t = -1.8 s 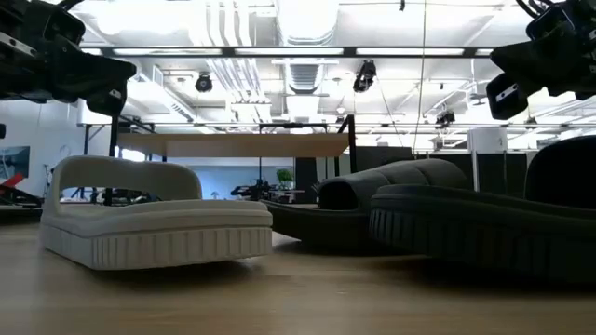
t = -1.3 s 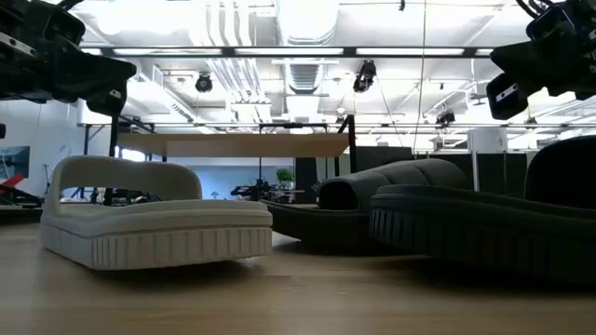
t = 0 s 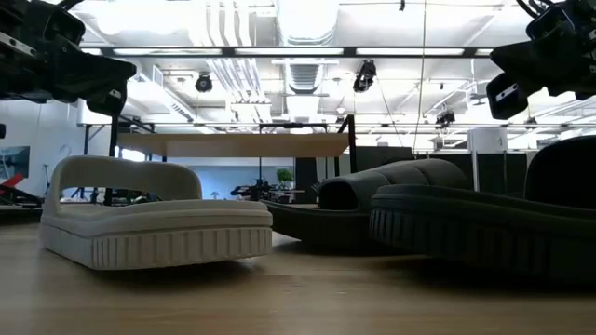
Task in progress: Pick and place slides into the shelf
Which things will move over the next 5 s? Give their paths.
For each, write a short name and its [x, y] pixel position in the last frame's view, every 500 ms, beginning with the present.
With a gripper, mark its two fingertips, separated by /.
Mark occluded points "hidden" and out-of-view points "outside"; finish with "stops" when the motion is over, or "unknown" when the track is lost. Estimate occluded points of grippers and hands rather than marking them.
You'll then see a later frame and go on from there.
robot's left gripper: [130, 82]/[130, 82] [130, 82]/[130, 82] [131, 80]/[131, 80] [139, 46]/[139, 46] [151, 45]/[151, 45] [152, 47]/[152, 47] [148, 33]/[148, 33] [150, 38]/[150, 38] [147, 21]/[147, 21] [161, 68]/[161, 63] [126, 90]/[124, 86]
robot's right gripper: [492, 57]/[492, 57] [488, 54]/[488, 54] [488, 54]/[488, 54] [482, 9]/[482, 9] outside [426, 62]/[426, 62] [451, 62]/[451, 62] [423, 35]/[423, 35] [408, 53]/[411, 54] [419, 75]/[423, 74] [427, 113]/[437, 106]

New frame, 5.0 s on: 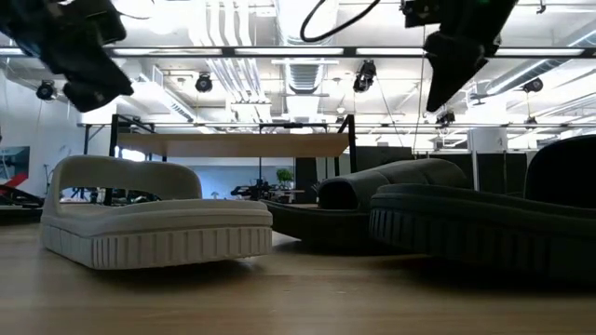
white slide sandal: hidden hidden hidden hidden hidden hidden [444, 123] [351, 47] [249, 79] [231, 105] [223, 119]
robot's left gripper: [126, 90]/[124, 86] [107, 92]/[106, 88] [117, 102]/[116, 99] [121, 119]/[121, 117] [123, 122]/[122, 120] [126, 122]/[126, 120] [133, 114]/[133, 112] [132, 110]/[132, 108] [119, 85]/[118, 83] stops
robot's right gripper: [427, 113]/[437, 106] [424, 155]/[430, 140] [416, 165]/[426, 157] [409, 183]/[415, 171] [406, 198]/[410, 185] [416, 197]/[417, 194] [429, 135]/[429, 135] [340, 71]/[340, 71] [251, 74]/[251, 74] [248, 105]/[248, 105] [231, 124]/[240, 120]

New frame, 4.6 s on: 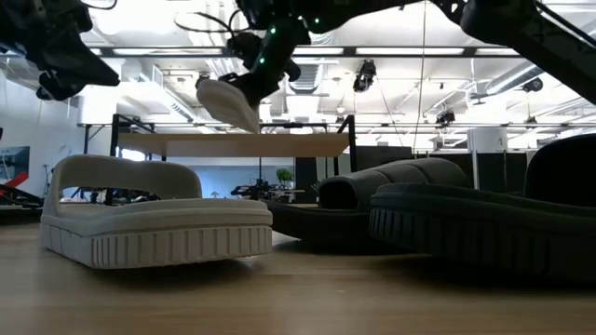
white slide sandal: [229, 105] [222, 123] [223, 122] [223, 122] [223, 122] [223, 122] [223, 122] [223, 122] hidden hidden hidden
white slide sandal: [155, 215] [155, 215] [155, 215] [155, 215] [155, 215] [155, 215] [155, 215] [155, 215] [158, 211] [162, 207] [220, 93]
robot's left gripper: [117, 88]/[116, 85] [117, 89]/[117, 86] [117, 89]/[117, 87] [117, 90]/[117, 87] [117, 95]/[116, 92] [122, 91]/[122, 90] [80, 77]/[79, 77] [23, 32]/[23, 32] [15, 21]/[15, 21] [26, 28]/[26, 28] [56, 31]/[56, 31]
robot's right gripper: [247, 106]/[247, 106] [236, 120]/[248, 115] [233, 126]/[246, 120] [233, 98]/[247, 96] [255, 57]/[259, 65] [299, 29]/[303, 36] [279, 66]/[285, 65] [175, 106]/[186, 98] [134, 175]/[148, 155] [161, 190]/[164, 183] [209, 52]/[209, 52]

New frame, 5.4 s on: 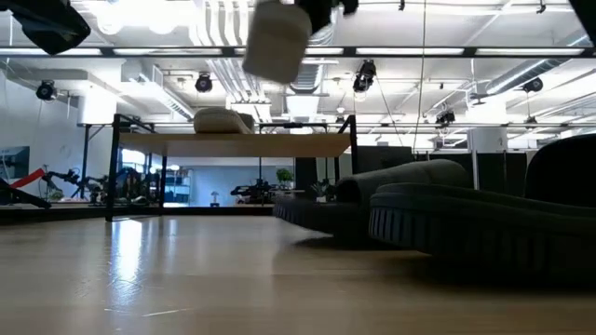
white slide sandal: [223, 122] [223, 122] [214, 121] [209, 120] stops
white slide sandal: [277, 42] [290, 114] [274, 114] [266, 117] stops
robot's left gripper: [79, 27]/[79, 27] [83, 29]/[83, 29] [85, 34]/[85, 34] [89, 33]/[89, 33] [107, 46]/[107, 46] outside [123, 10]/[123, 10] [165, 7]/[165, 7] [163, 53]/[163, 53] [170, 79]/[170, 79] [166, 118]/[166, 118]
robot's right gripper: [292, 51]/[293, 51] [301, 114]/[301, 114] [276, 118]/[276, 118] [279, 129]/[287, 126] [278, 106]/[291, 102] [281, 82]/[281, 82] [292, 78]/[292, 78] [294, 74]/[294, 74] [309, 72]/[309, 72] [325, 49]/[325, 49] [331, 56]/[331, 56]

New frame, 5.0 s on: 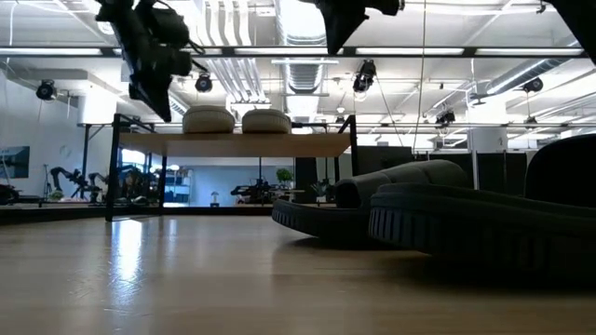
black slide sandal: [375, 206] [375, 206] [375, 206] [375, 206] [375, 206] [375, 206] [375, 206] [375, 206] [375, 206] [370, 205] [357, 204]
robot's left gripper: [166, 118]/[166, 118] [192, 131]/[192, 131] [179, 120]/[179, 120] [158, 71]/[158, 71] [154, 72]/[154, 72] [159, 72]/[159, 72] [172, 53]/[172, 53] [129, 43]/[129, 43] [108, 22]/[108, 22] [100, 12]/[100, 12] [105, 17]/[105, 17]
robot's right gripper: [331, 56]/[331, 56] [334, 58]/[334, 58] [339, 75]/[339, 75] [330, 116]/[330, 116] [313, 144]/[313, 144] [295, 139]/[295, 139] [368, 110]/[368, 110] [424, 36]/[427, 38] [419, 58]/[459, 92] [407, 150]/[450, 179] [353, 156]/[377, 177]

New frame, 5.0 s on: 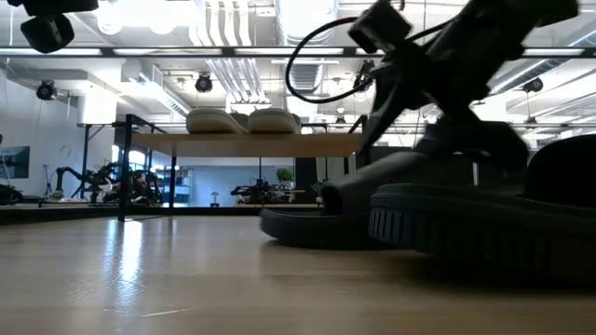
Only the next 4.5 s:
black slide sandal: [361, 204] [302, 208] [298, 208] [298, 208] [298, 208] [298, 208] [298, 208] [282, 209] [274, 209] [279, 205]
robot's left gripper: [105, 16]/[105, 16] [107, 20]/[107, 20] [76, 18]/[76, 18] outside [209, 20]/[209, 20] [144, 38]/[144, 38] [134, 65]/[134, 65] [148, 142]/[148, 142] [160, 219]/[160, 219] [178, 223]/[178, 223]
robot's right gripper: [357, 157]/[383, 180] [331, 141]/[331, 141] [373, 147]/[373, 147] [350, 123]/[350, 123] [380, 88]/[380, 88] [390, 109]/[390, 109] [377, 144]/[377, 144] [355, 172]/[355, 172] [251, 129]/[251, 129] [333, 140]/[333, 140]

